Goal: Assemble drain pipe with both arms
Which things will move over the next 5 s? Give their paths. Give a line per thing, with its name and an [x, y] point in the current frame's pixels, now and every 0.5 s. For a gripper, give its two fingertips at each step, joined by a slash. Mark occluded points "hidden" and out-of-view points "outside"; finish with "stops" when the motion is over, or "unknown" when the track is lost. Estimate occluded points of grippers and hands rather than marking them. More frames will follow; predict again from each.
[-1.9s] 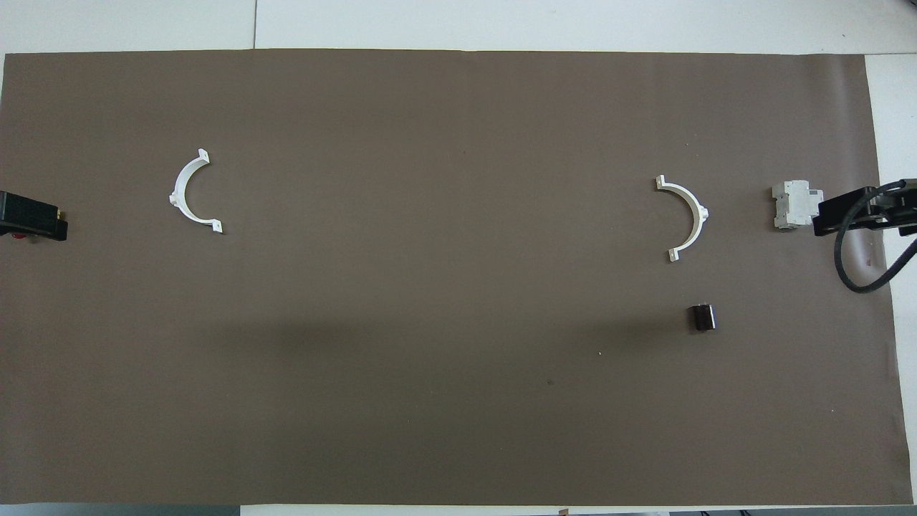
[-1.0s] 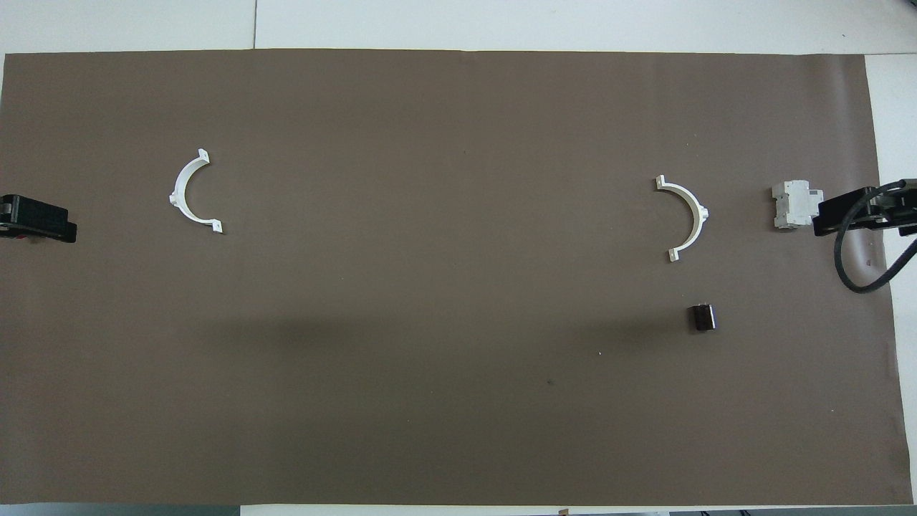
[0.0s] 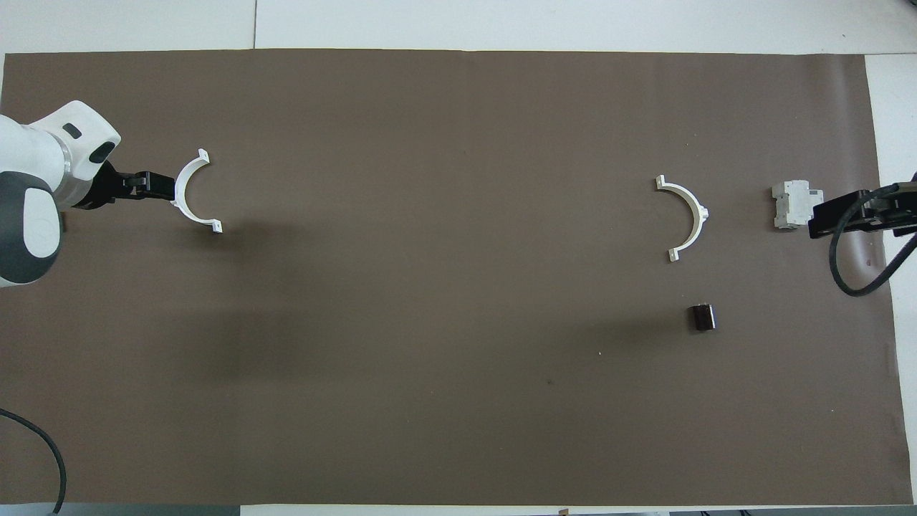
white half-ring pipe clamp: [195, 191] [195, 191] [195, 191] [195, 191] [194, 190] [183, 184] [151, 189] [119, 197] [93, 191] [103, 193] [123, 195]
white half-ring pipe clamp: [683, 218] [683, 218] [683, 218] [680, 220] [678, 219] [650, 201] [546, 186] [482, 209] [468, 225] [464, 231] [461, 236]
robot's left gripper: [167, 192]/[111, 195] [189, 190]/[138, 197] [194, 193]/[145, 201] [194, 190]/[146, 198] [179, 193]/[169, 194] [168, 184]/[157, 186] [130, 192]/[118, 193] [98, 197]/[85, 198] [67, 189]/[52, 189] [72, 191]/[57, 191] [94, 191]/[80, 191]
robot's right gripper: [895, 227]/[816, 228] [788, 205]/[727, 210] [712, 208]/[675, 216] [707, 206]/[680, 212] [701, 208]/[687, 211] [681, 191]/[670, 194] [556, 186]/[544, 187] [506, 207]/[495, 207] [489, 223]/[478, 224] [487, 232]/[471, 233] [557, 180]/[503, 177]

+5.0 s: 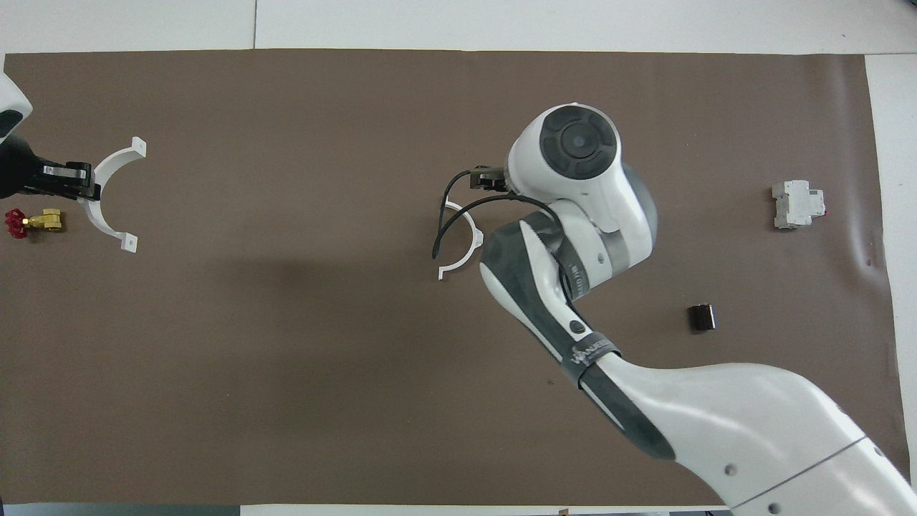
white half-ring pipe clamp: [112, 195] [231, 194] [333, 204] [381, 215] [401, 224] [404, 229] [405, 232] [411, 234] [418, 235] stops
robot's left gripper: [91, 191]/[76, 191] [199, 184]/[185, 183] [331, 186]/[319, 183] [379, 203]/[368, 200] [395, 209]/[385, 206] [400, 218]/[390, 215] [402, 218]/[392, 214] [404, 220]/[394, 217] [406, 223]/[396, 221] [409, 225]/[398, 223] [412, 228]/[402, 226]
robot's right gripper: [542, 187]/[489, 185] [760, 161]/[692, 152] [868, 196]/[791, 188] [916, 232]/[834, 221] outside/[842, 230] outside/[846, 240] outside/[847, 240] outside/[843, 240] stops

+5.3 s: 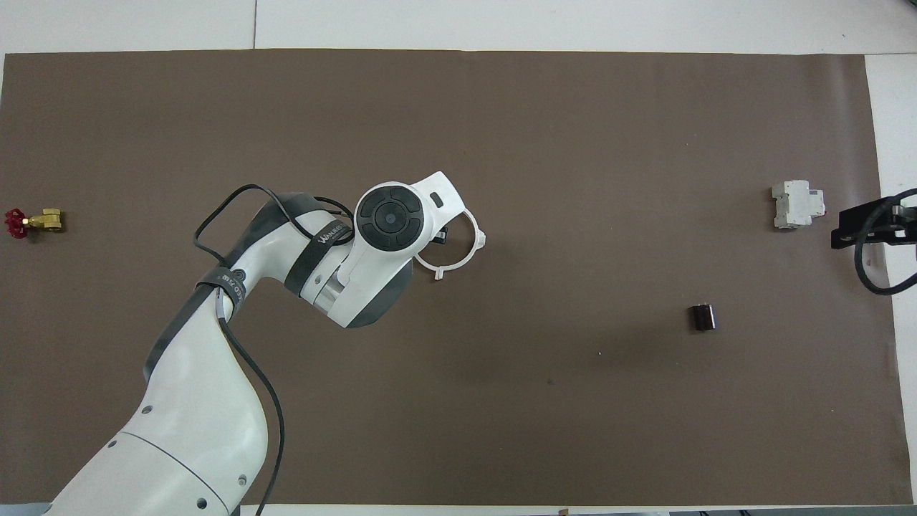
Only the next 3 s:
robot's left gripper: [412, 228]/[402, 226] [427, 230]/[391, 223] [389, 204]/[336, 199] [278, 180]/[218, 185] [186, 189]/[122, 191] [93, 191]/[16, 191] [69, 212]/outside

